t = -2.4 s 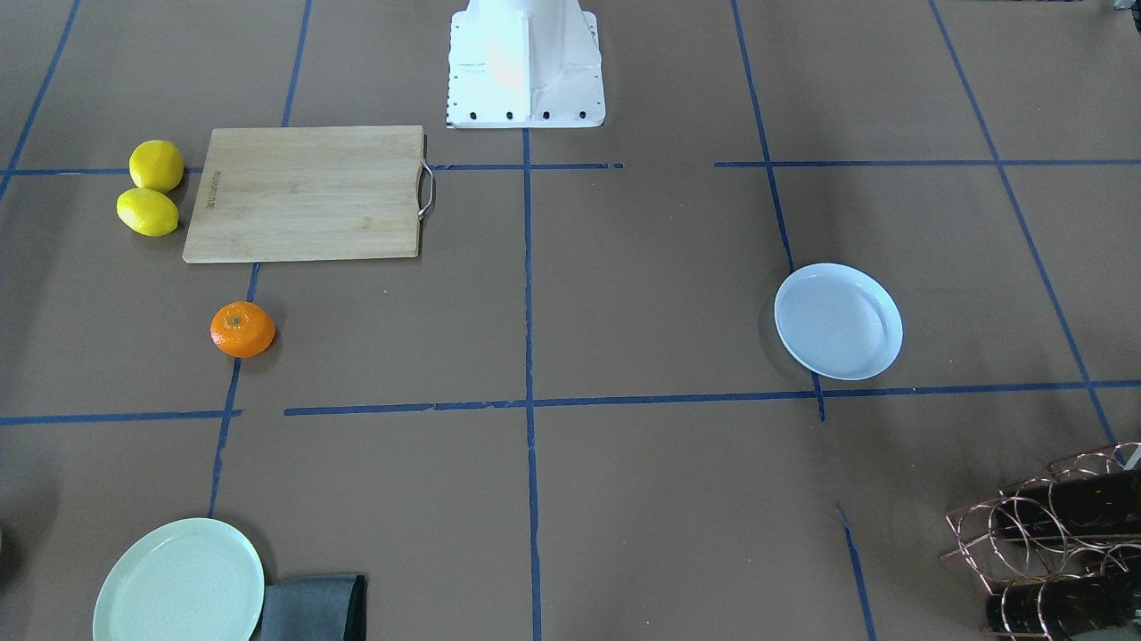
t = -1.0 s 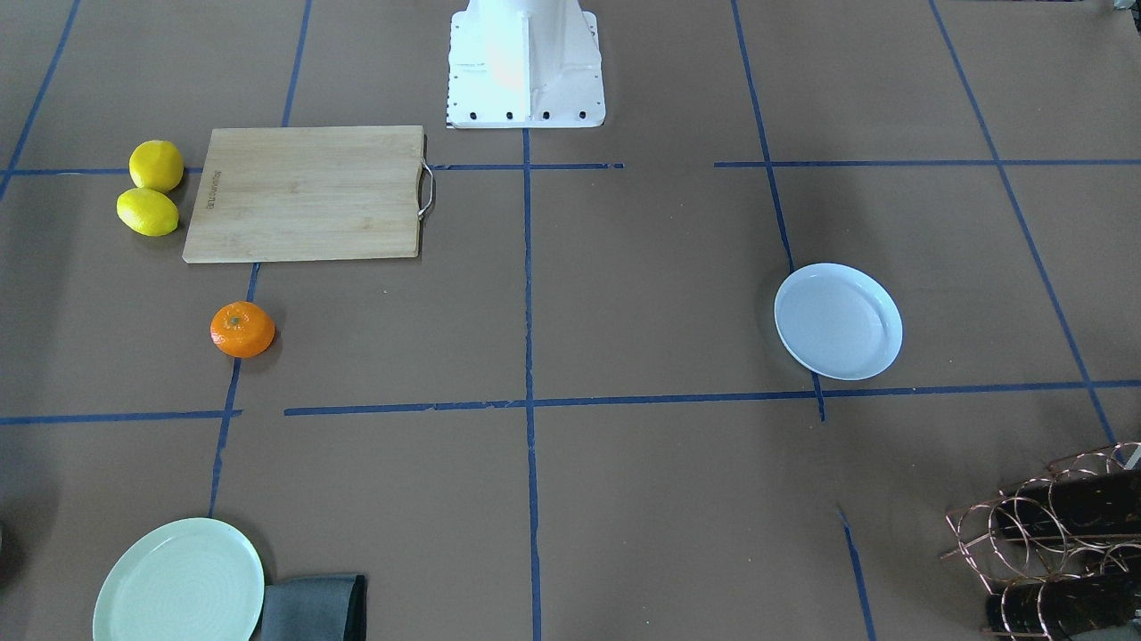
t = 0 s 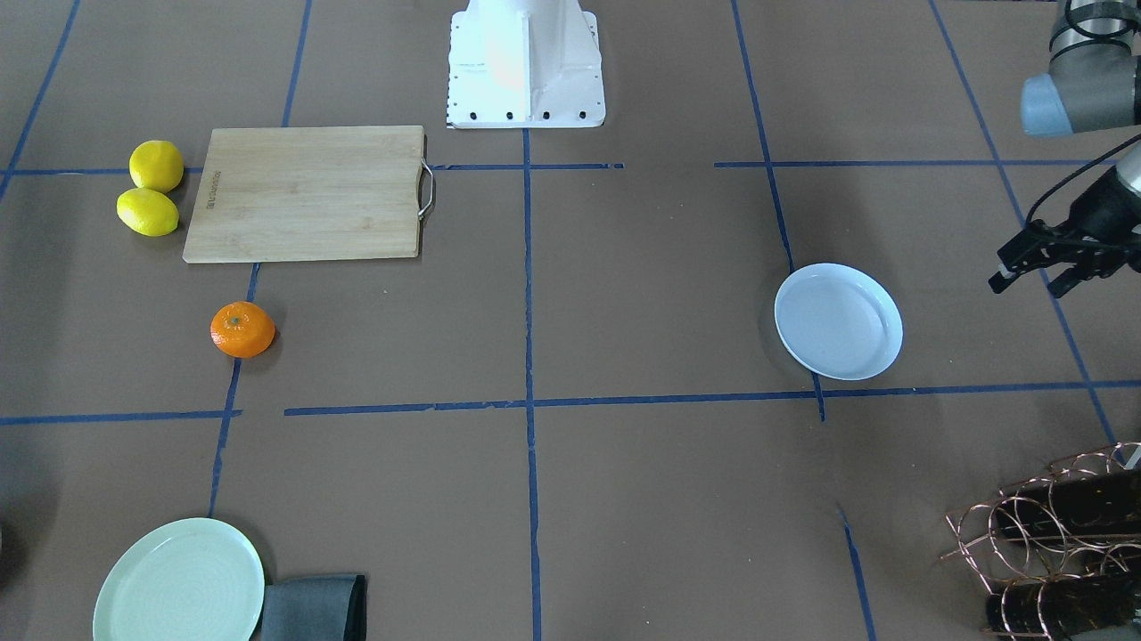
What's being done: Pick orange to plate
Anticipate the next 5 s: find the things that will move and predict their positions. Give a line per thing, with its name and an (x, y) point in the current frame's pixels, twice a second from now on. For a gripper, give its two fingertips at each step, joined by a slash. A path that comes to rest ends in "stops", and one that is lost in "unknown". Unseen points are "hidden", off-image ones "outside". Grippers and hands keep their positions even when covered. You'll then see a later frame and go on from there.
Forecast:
pale blue plate: (838, 320) (838, 320) (838, 320) (838, 320) (837, 320) (832, 314) (827, 308) (735, 317) (615, 331) (538, 341) (533, 345)
robot's left gripper: (1044, 295)/(989, 289) (957, 293)/(904, 288) (940, 309)/(887, 305) (930, 318)/(879, 314) (916, 321)/(870, 317) (896, 322)/(880, 321) (883, 309)/(880, 309) (856, 333)/(854, 333) (678, 323)/(676, 324) (589, 325)/(587, 326) (600, 327)/(591, 328)
robot's right gripper: outside outside outside outside outside outside outside outside outside outside (2, 296)/outside

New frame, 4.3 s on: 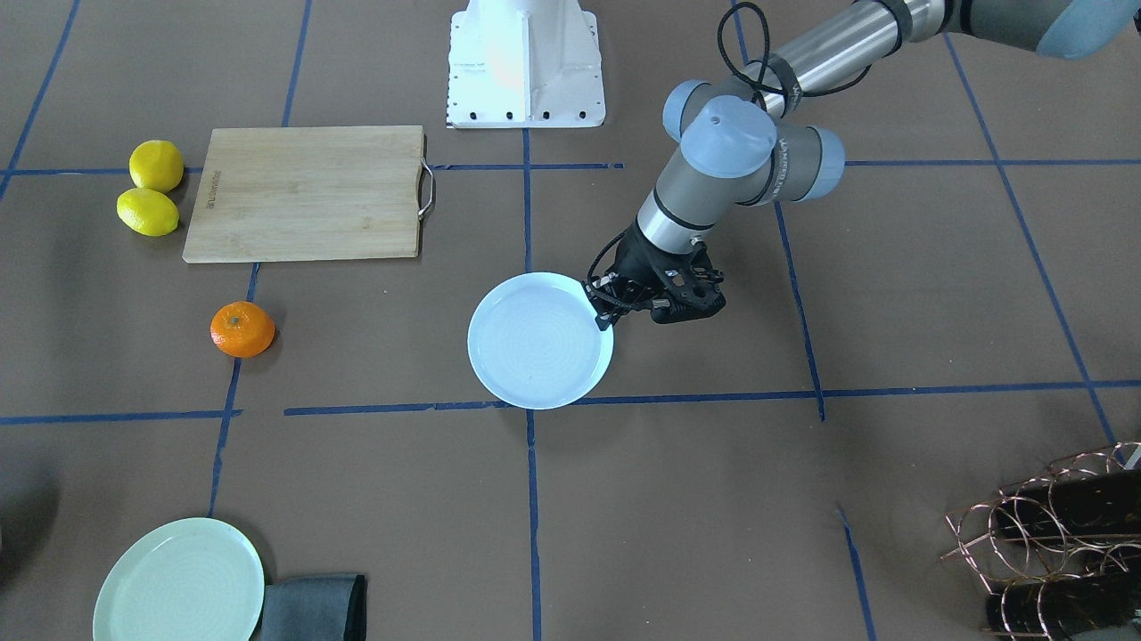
robot's left gripper: (604, 324)/(602, 324) (591, 326)/(588, 326) (626, 330)/(590, 332) (689, 313)/(628, 313) (777, 301)/(709, 295) (798, 302)/(729, 295) stops
robot's right gripper: outside outside (37, 298)/outside (159, 309)/(87, 315) (264, 307)/(195, 316) (274, 316)/(207, 324) (279, 331)/(212, 338) stops

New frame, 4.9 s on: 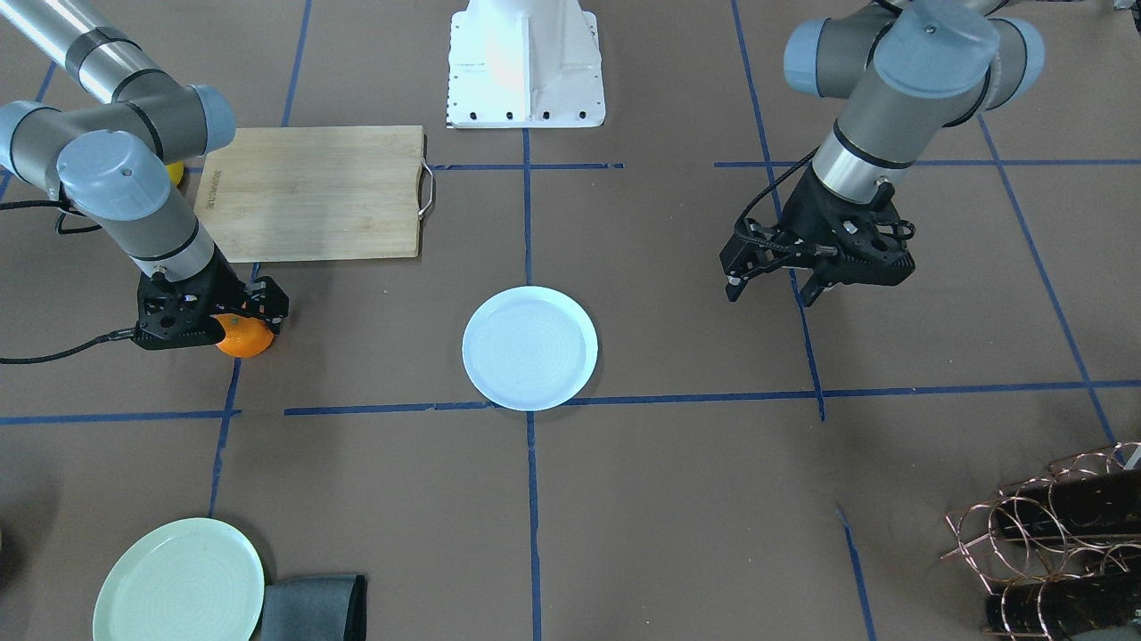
orange: (242, 329) (276, 316) (309, 302) (393, 312) (481, 324) (522, 330) stops
robot's left gripper: (799, 302)/(731, 296) (804, 303)/(735, 296) (911, 323)/(834, 309) (1089, 325)/(999, 306) outside/(1095, 285) outside/(1132, 285) outside outside outside stops
robot's right gripper: (275, 333)/(209, 338) (277, 329)/(223, 335) (334, 303)/(277, 309) (448, 287)/(392, 293) (538, 323)/(486, 327) (549, 337)/(497, 343) (564, 335)/(497, 343) (447, 312)/(370, 324) (232, 306)/(145, 324) (1, 301)/outside outside

